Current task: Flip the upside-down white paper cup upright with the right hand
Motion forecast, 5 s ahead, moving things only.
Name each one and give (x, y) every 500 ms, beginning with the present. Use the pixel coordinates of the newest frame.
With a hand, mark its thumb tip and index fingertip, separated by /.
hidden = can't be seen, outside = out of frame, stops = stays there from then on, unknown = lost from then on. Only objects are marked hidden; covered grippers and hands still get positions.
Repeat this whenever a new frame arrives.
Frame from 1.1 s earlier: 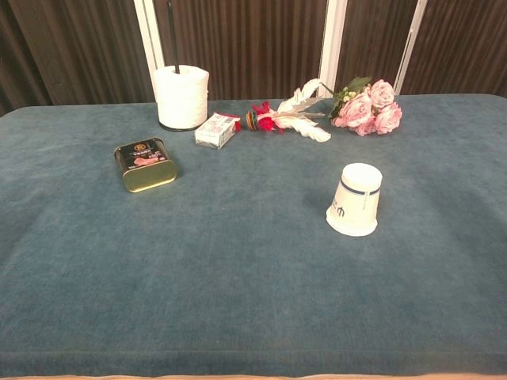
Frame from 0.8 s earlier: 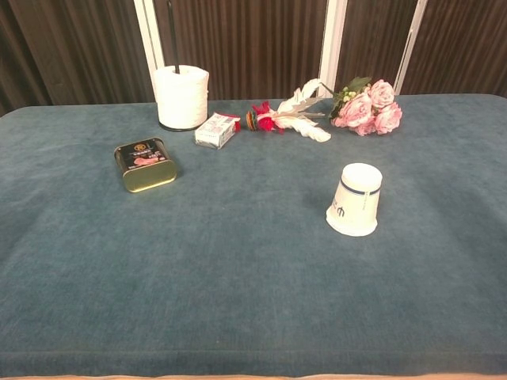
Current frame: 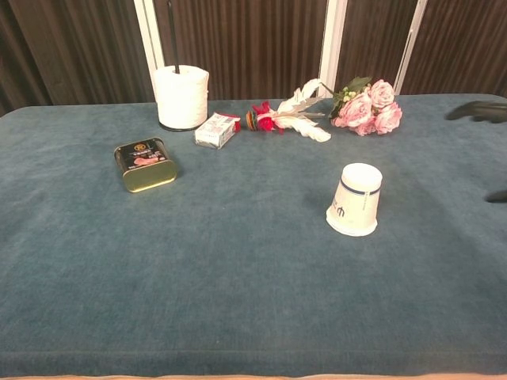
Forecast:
white paper cup with blue stripe: (354, 200) (354, 200) (354, 200) (354, 200) (351, 200) (347, 194) (340, 173) (357, 177) (381, 183) (386, 185) (386, 185)
black and silver robot hand: (486, 199)/(446, 118) (414, 209)/(372, 141) (396, 205)/(360, 159) (380, 200)/(351, 162) (369, 200)/(351, 168) (363, 194)/(346, 162) (360, 174)/(345, 141) (378, 180)/(364, 151) (410, 187)/(388, 154) (438, 181)/(410, 134) (433, 174)/(397, 133)

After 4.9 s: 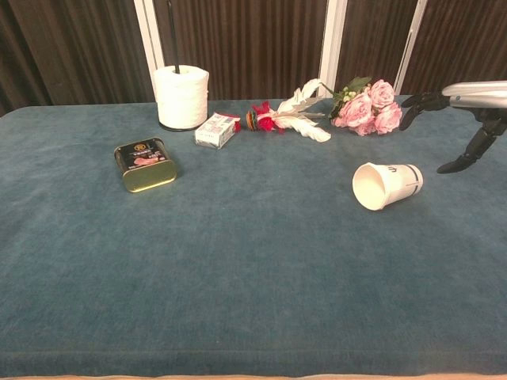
white paper cup with blue stripe: (386, 185) (386, 185) (386, 185) (385, 185) (384, 185) (373, 177) (352, 157) (351, 160) (364, 175) (381, 177) (379, 177)
black and silver robot hand: (437, 171)/(401, 129) (416, 184)/(383, 148) (397, 197)/(368, 165) (388, 195)/(365, 168) (387, 195)/(365, 168) (374, 184)/(358, 156) (356, 159)/(346, 130) (358, 154)/(351, 129) (373, 175)/(364, 140) (395, 180)/(386, 142) (432, 172)/(410, 133)

